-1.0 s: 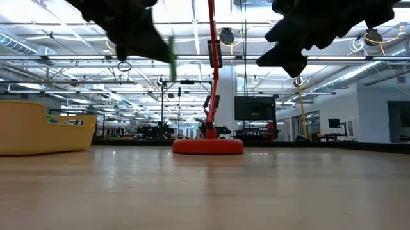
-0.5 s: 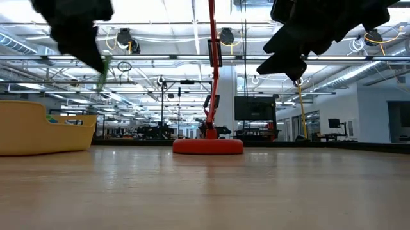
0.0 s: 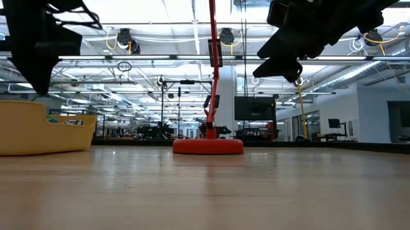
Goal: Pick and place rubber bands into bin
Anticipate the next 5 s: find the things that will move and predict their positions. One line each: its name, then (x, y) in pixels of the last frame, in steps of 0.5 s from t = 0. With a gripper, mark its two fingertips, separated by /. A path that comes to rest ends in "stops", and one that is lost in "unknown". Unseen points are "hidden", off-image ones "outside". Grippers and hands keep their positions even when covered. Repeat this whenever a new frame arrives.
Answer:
green rubber band: (42, 100) (46, 106) (51, 112) (56, 119) stops
robot's left gripper: (44, 93)/(44, 93) (31, 105)/(34, 106) (22, 104)/(31, 108) (77, 77)/(84, 71) (95, 20)/(94, 5) outside outside outside outside outside outside
robot's right gripper: (258, 55)/(254, 72) (257, 55)/(254, 72) (258, 57)/(254, 73) (272, 39)/(267, 55) (308, 14)/(297, 35) (324, 5)/(309, 27) outside/(315, 20) outside/(316, 20) outside/(317, 18) outside/(333, 7) outside/(335, 9)

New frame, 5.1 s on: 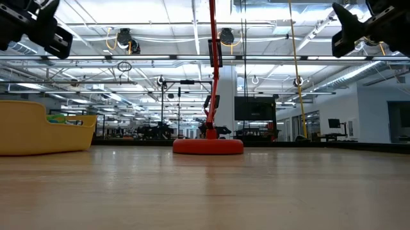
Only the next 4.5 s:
robot's left gripper: outside (90, 24)/(71, 7) (105, 43)/(95, 32) (108, 65)/(104, 57) stops
robot's right gripper: outside/(333, 10) (325, 22)/(313, 38) (313, 53)/(307, 64) (310, 69)/(307, 78) (309, 63)/(306, 73) stops

